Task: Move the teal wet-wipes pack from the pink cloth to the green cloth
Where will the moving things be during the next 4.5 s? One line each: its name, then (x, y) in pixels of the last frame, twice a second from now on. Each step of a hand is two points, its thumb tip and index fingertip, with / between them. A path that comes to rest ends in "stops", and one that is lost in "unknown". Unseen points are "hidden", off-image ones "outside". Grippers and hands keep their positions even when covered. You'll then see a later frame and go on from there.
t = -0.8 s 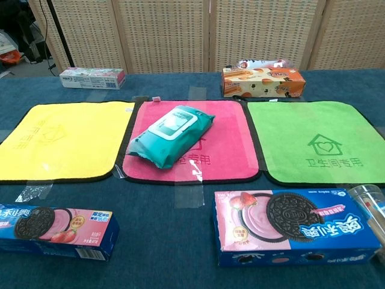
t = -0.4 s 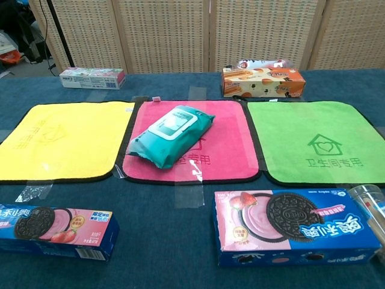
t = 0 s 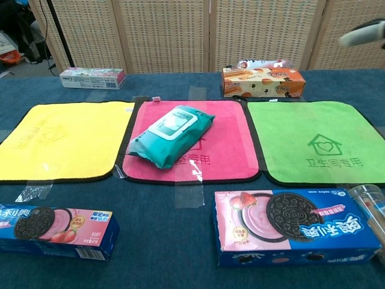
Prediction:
teal wet-wipes pack: (171, 136) (171, 136) (171, 136) (171, 136) (197, 135) (252, 132) (296, 132) (310, 135) stops
five-fingered robot hand: (383, 47)/(340, 42) (272, 76)/(229, 71) (178, 106)/(137, 102) (158, 138)/(124, 136) (190, 138)/(156, 139) (250, 134)/(215, 135) (297, 134)/(260, 136) (304, 116)/(260, 117) outside outside

